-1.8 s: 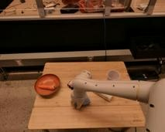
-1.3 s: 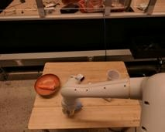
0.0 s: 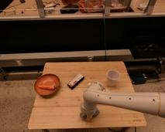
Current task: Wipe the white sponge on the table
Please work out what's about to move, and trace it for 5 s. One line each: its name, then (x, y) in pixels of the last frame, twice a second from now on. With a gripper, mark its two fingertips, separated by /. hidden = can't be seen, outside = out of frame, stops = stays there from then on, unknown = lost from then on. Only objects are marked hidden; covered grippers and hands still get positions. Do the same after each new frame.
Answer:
blue-grey wiping cloth: (91, 112) (87, 105) (77, 102) (76, 104) (82, 108) (88, 110) (89, 104) (82, 104) (78, 108) (84, 112) (88, 115)
robot's right gripper: (84, 120)/(82, 120) (83, 111)/(81, 111) (70, 108)/(68, 107) (65, 114)/(63, 114) (72, 121)/(70, 120) (82, 119)/(80, 119) (83, 110)/(81, 109) (74, 109)/(72, 108) (70, 117)/(68, 117) (73, 127)/(71, 127) (83, 123)/(81, 123)

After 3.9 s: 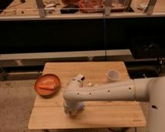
blue-grey wiping cloth: (76, 107) (82, 111) (89, 116) (85, 113) (81, 110) (78, 107) (78, 113) (86, 118) (91, 114) (88, 109) (85, 113)
robot's right gripper: (70, 115)/(68, 115) (71, 125)/(69, 125) (82, 125)/(80, 124) (84, 116)/(82, 115) (78, 111)/(76, 111) (72, 114)/(70, 114) (71, 123)/(69, 123) (79, 127)/(77, 127) (84, 120)/(82, 119) (81, 114)/(80, 114) (73, 116)/(71, 116)

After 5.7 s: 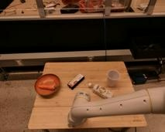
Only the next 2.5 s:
blue-grey wiping cloth: (79, 118) (86, 116) (93, 113) (88, 112) (80, 111) (74, 110)
robot's right gripper: (73, 128)/(71, 128) (83, 130)/(80, 130) (88, 122)/(86, 121) (81, 110)/(80, 109) (72, 110)/(70, 110) (69, 120)/(67, 120)

